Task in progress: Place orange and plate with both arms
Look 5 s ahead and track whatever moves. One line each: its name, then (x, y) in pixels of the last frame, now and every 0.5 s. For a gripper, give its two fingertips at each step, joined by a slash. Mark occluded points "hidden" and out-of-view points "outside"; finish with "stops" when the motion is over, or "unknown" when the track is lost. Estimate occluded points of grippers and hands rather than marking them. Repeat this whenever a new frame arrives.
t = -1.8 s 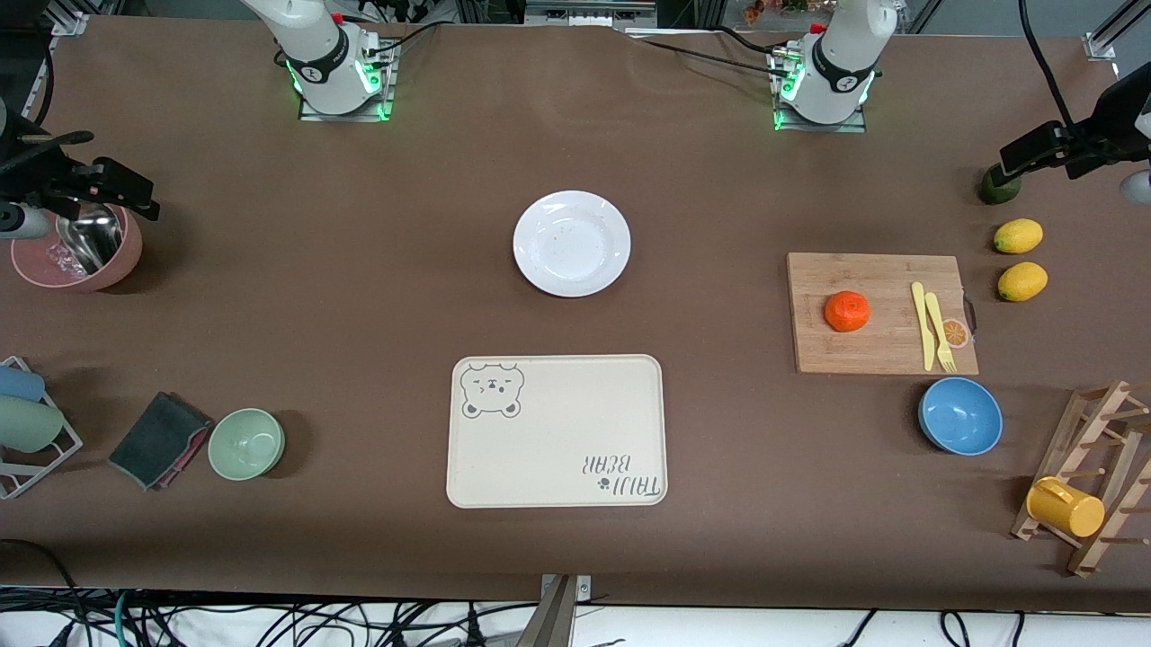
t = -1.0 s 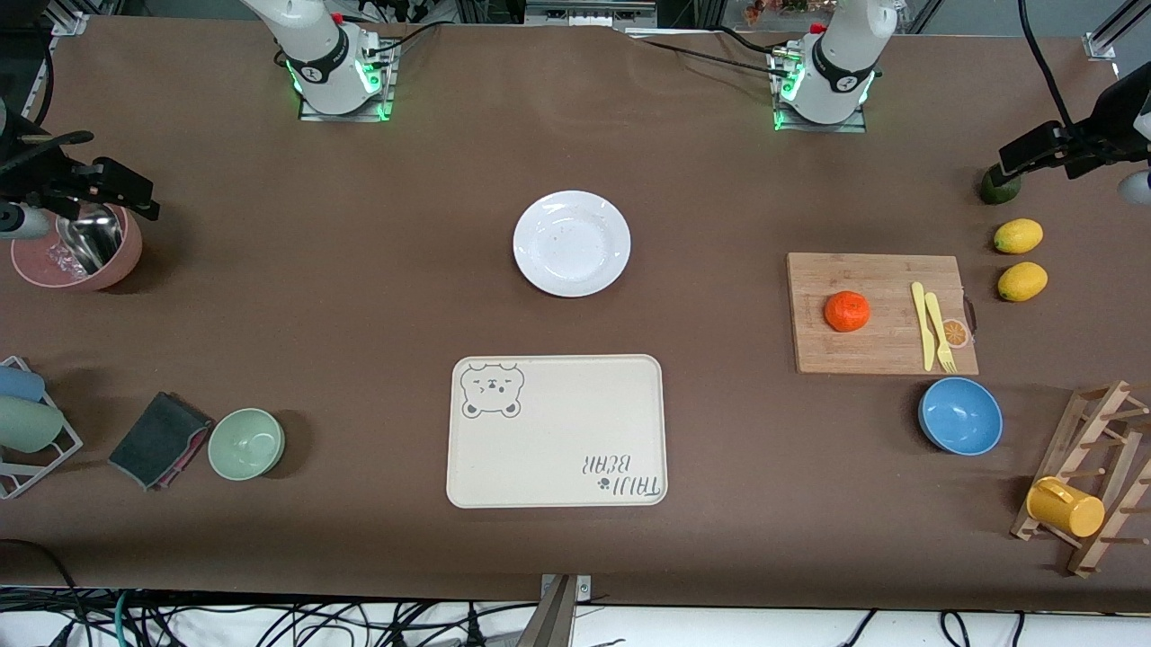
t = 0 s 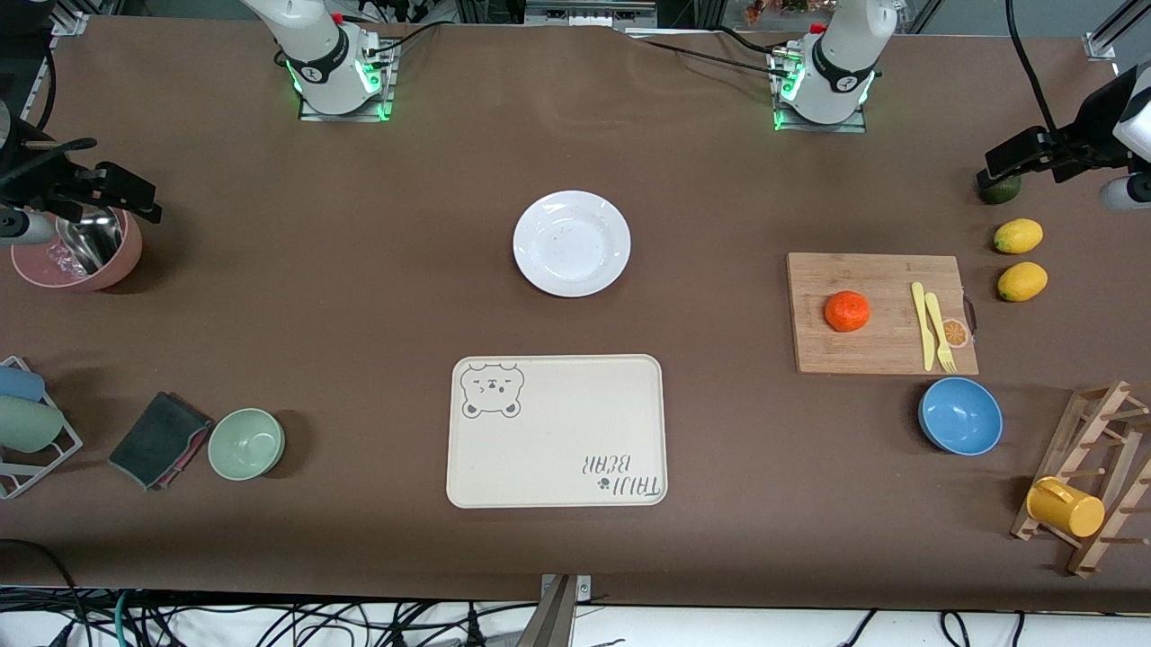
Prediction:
orange: (847, 311) (847, 311) (847, 311) (847, 311) (847, 311) (847, 311) (847, 311) (844, 312) (782, 296) (705, 274) (628, 253)
robot's left gripper: (982, 181)/(1051, 175) (973, 183)/(1041, 178) (965, 200)/(1032, 194) (920, 275)/(979, 268) (866, 322)/(919, 316) (834, 324)/(881, 318) (828, 320)/(873, 314) (833, 319)/(865, 315) (831, 324)/(864, 323) (732, 304)/(766, 303) (613, 253)/(646, 253)

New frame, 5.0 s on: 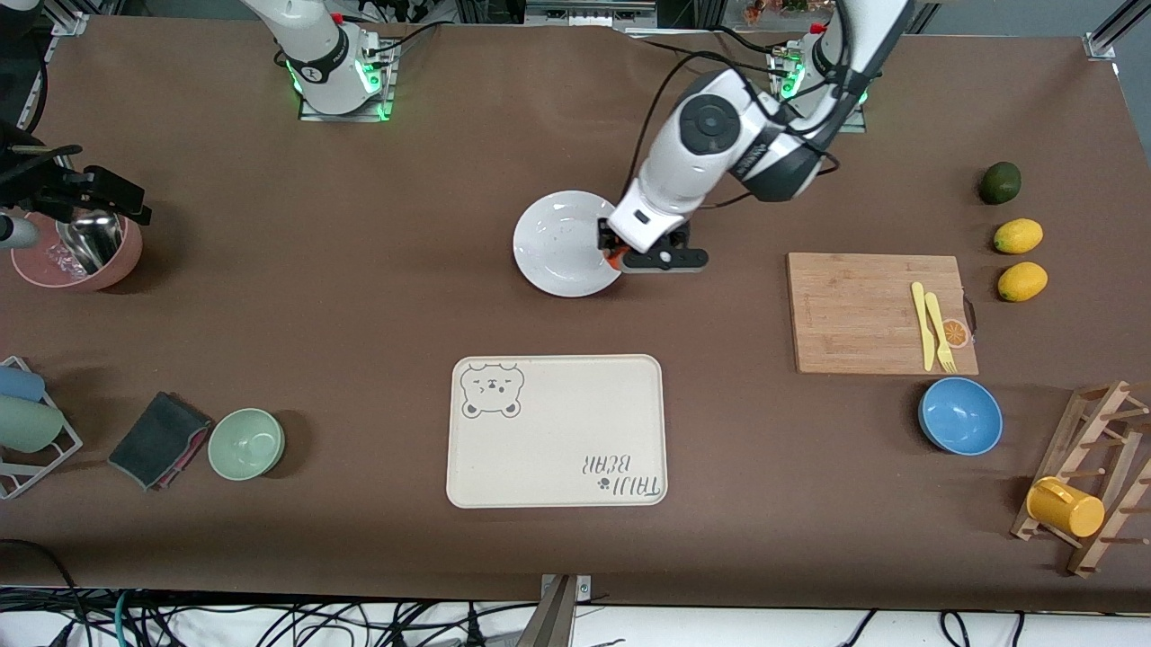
orange: (624, 252) hidden hidden (570, 245) stops
robot's left gripper: (609, 251)/(642, 251) (558, 233)/(589, 234) (561, 243)/(594, 243) (571, 255)/(618, 252) (701, 271)/(754, 260) (842, 257)/(901, 246) (913, 243)/(975, 230) (941, 226)/(1009, 216) (963, 217)/(1033, 206) stops
robot's right gripper: (74, 216)/(145, 218) (75, 218)/(146, 220) (77, 218)/(147, 220) (82, 219)/(152, 220) (154, 233)/(217, 230) (328, 254)/(361, 248) (425, 264)/(448, 244) (479, 266)/(499, 242) (510, 267)/(524, 245) (528, 261)/(538, 247) (535, 255)/(535, 254)

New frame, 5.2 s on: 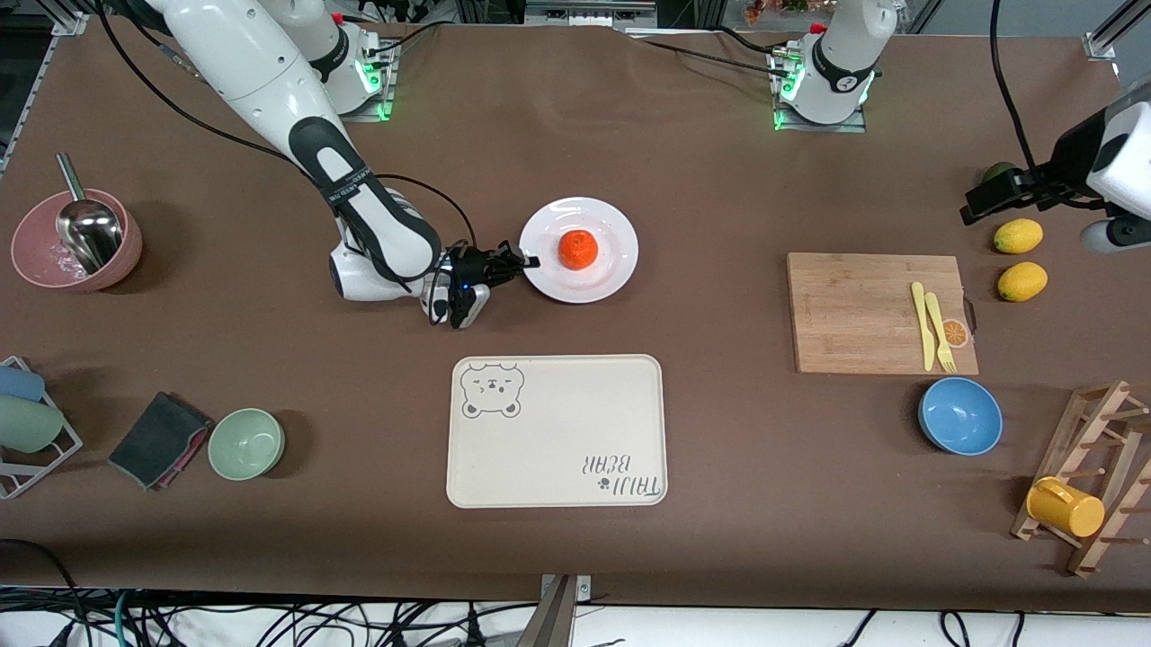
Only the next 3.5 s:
orange: (577, 250) (579, 313) (578, 403) (584, 417) stops
white plate: (579, 250) (581, 315) (578, 401) (584, 416) stops
robot's right gripper: (537, 263)/(538, 262) (529, 320)/(531, 320) (527, 398)/(529, 397) (540, 412)/(542, 412) (513, 415)/(539, 410) (404, 408)/(452, 389) (202, 356)/(270, 347) (88, 263)/(164, 262)

